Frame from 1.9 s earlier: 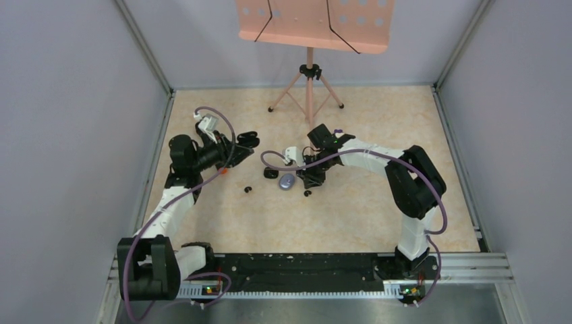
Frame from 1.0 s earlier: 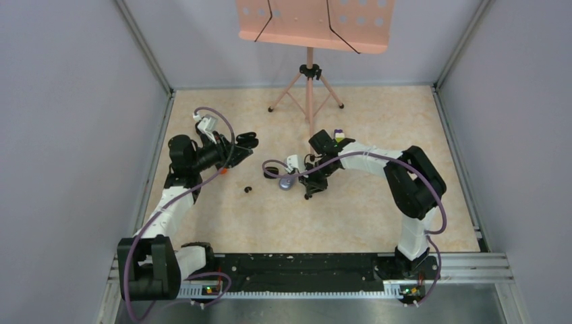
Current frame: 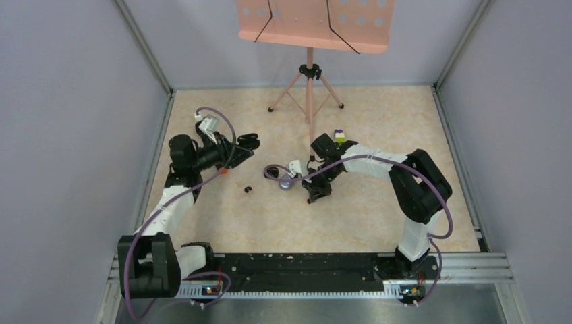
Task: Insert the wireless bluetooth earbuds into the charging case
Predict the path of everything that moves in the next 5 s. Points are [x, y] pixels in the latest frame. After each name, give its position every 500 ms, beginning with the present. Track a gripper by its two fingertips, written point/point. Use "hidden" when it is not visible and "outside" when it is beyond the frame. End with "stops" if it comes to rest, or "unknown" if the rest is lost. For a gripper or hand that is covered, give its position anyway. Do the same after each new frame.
black charging case: [248, 141] [268, 152] [273, 152] [274, 151] [273, 149] [273, 149] [260, 142] [235, 132] [217, 125] [206, 121] [206, 121]
black earbud: [310, 200] [298, 144] [291, 149] [282, 152] hidden hidden hidden hidden hidden hidden hidden
robot's left gripper: [250, 149]/[253, 151] [268, 158]/[269, 163] [275, 160]/[276, 166] [276, 156]/[276, 161] [276, 155]/[277, 160] [275, 154]/[276, 159] [262, 147]/[265, 151] [236, 138]/[240, 140] [211, 130]/[215, 131] [205, 129]/[210, 128] [205, 128]/[210, 128]
robot's right gripper: [310, 200]/[310, 199] [299, 144]/[299, 143] [287, 151]/[287, 150] [282, 152]/[283, 151] [281, 151]/[281, 150] [284, 154]/[285, 147] [308, 153]/[310, 146] [279, 175]/[280, 171] [250, 195]/[251, 187] [245, 193]/[246, 185] [242, 191]/[243, 188]

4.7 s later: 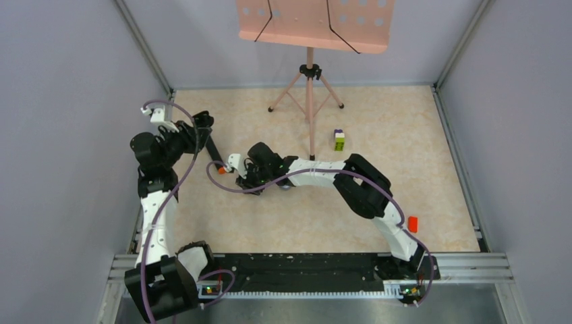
black charging case: [203, 120] [208, 122] [212, 124] [213, 124] [215, 125] [216, 129] [217, 130] [217, 132] [217, 133] [219, 134] [255, 147]
black earbud: hidden hidden [293, 172] [313, 176] [322, 178] [322, 178] [322, 178] [322, 178] [322, 178] [319, 176] [315, 158]
robot's left gripper: [205, 128]/[209, 128] [206, 128]/[211, 128] [213, 131]/[218, 132] [213, 130]/[218, 131] [216, 133]/[220, 135] [216, 136]/[221, 137] [217, 137]/[221, 138] [217, 139]/[221, 140] [217, 141]/[222, 142] [217, 141]/[222, 142] [252, 152]/[255, 157]
robot's right gripper: [244, 192]/[245, 185] [248, 191]/[249, 189] [296, 181]/[297, 181] [322, 160]/[326, 160] [334, 158]/[335, 157] [331, 177]/[331, 175] [324, 168]/[327, 166] [324, 176]/[327, 176] [323, 178]/[327, 179] [320, 175]/[321, 175] [316, 154]/[316, 153]

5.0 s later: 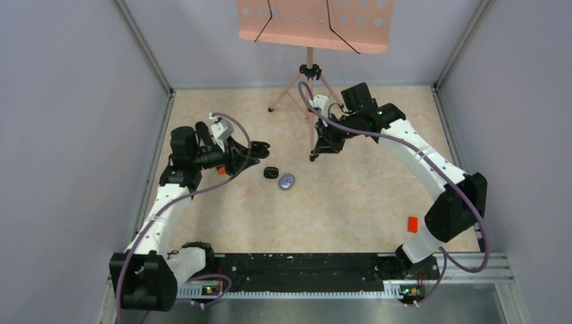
black charging case: [259, 149] [272, 155] [284, 160] [285, 160] [285, 160] [285, 159] [285, 159] [285, 157] [280, 153] [258, 178] [251, 191]
black earbud: [313, 157] [299, 157] [284, 157] hidden hidden hidden hidden hidden hidden hidden hidden
robot's left gripper: [257, 154]/[259, 159] [279, 165]/[279, 170] [282, 163]/[283, 169] [283, 164]/[283, 170] [283, 164]/[283, 170] [283, 162]/[283, 168] [283, 162]/[284, 167] [284, 161]/[284, 167] [279, 156]/[281, 160] [257, 188]/[260, 187] [242, 198]/[260, 192]
robot's right gripper: [314, 152]/[314, 151] [287, 153]/[287, 152] [281, 156]/[281, 155] [278, 157]/[278, 156] [278, 159]/[278, 158] [277, 160]/[276, 155] [284, 156]/[284, 148] [294, 164]/[295, 146] [314, 160]/[320, 139] [339, 178]/[352, 166] [344, 167]/[361, 158]

